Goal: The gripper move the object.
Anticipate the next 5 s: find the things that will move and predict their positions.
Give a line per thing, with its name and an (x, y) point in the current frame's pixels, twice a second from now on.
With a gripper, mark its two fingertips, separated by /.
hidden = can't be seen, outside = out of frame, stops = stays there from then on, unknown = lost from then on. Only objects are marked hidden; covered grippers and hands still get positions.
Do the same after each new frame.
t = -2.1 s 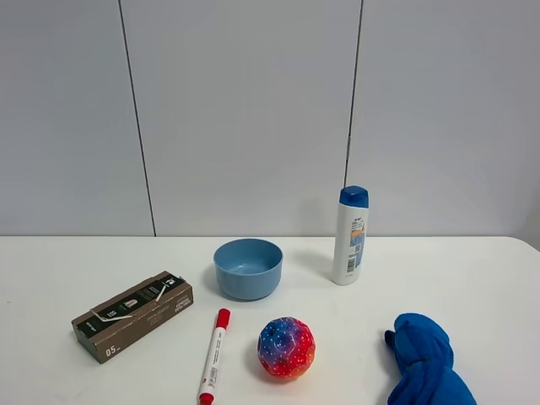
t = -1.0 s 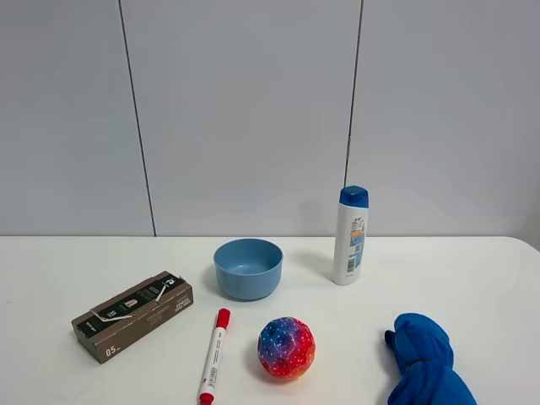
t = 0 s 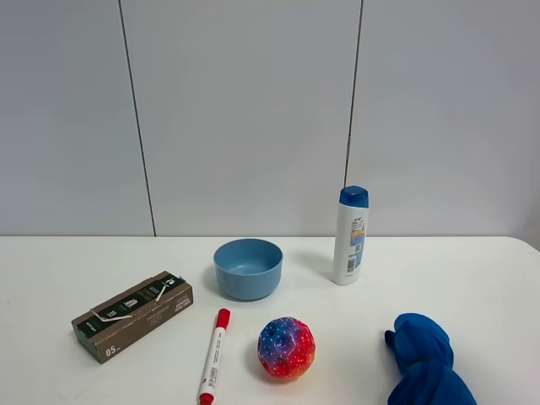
black robot gripper: outside outside (383, 208)/(405, 189) (369, 238)/(385, 227) (364, 244)/(377, 236) (346, 240)/(363, 232) (329, 235)/(348, 227) (321, 240)/(342, 231) (319, 249)/(340, 241) (326, 263)/(328, 246) (324, 263)/(327, 246)

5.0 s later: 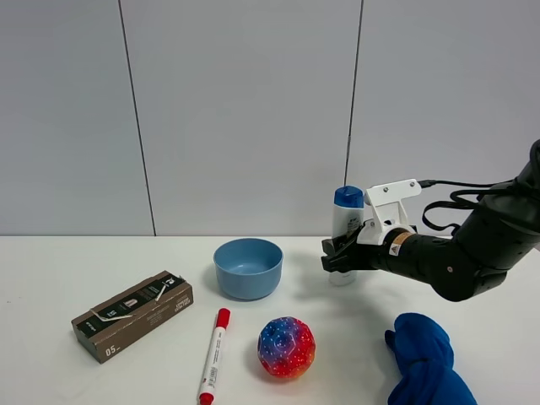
white shampoo bottle with blue cap: (346, 236) (347, 229) (339, 194) (286, 183) (218, 170) (155, 156) (140, 168) (107, 193) (95, 192) (86, 195) (83, 206)
black robot gripper: (324, 263)/(327, 246) (327, 256)/(329, 240) (320, 220)/(318, 205) (266, 214)/(262, 198) (191, 204)/(193, 186) (118, 192)/(127, 173) (98, 203)/(111, 184) (65, 231)/(80, 210) (53, 229)/(70, 208) (46, 232)/(63, 211) (46, 245)/(62, 222)

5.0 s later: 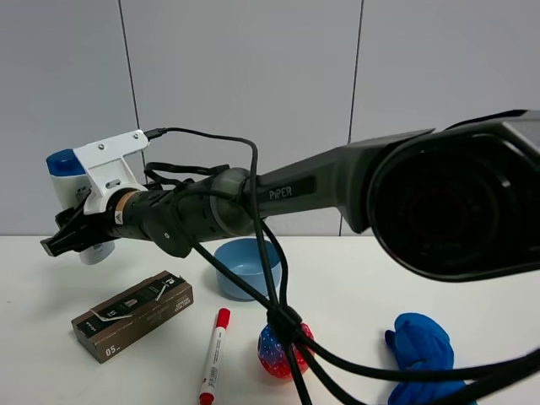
white shampoo bottle with blue cap: (83, 207) (119, 211) (140, 222) (140, 233) stops
black robot gripper: (46, 246)/(62, 223) (85, 245)/(100, 223) (109, 253)/(124, 232) (110, 260)/(124, 239) (108, 249)/(121, 229) (106, 238)/(118, 219) (90, 206)/(101, 187) (69, 162)/(76, 144) outside outside outside

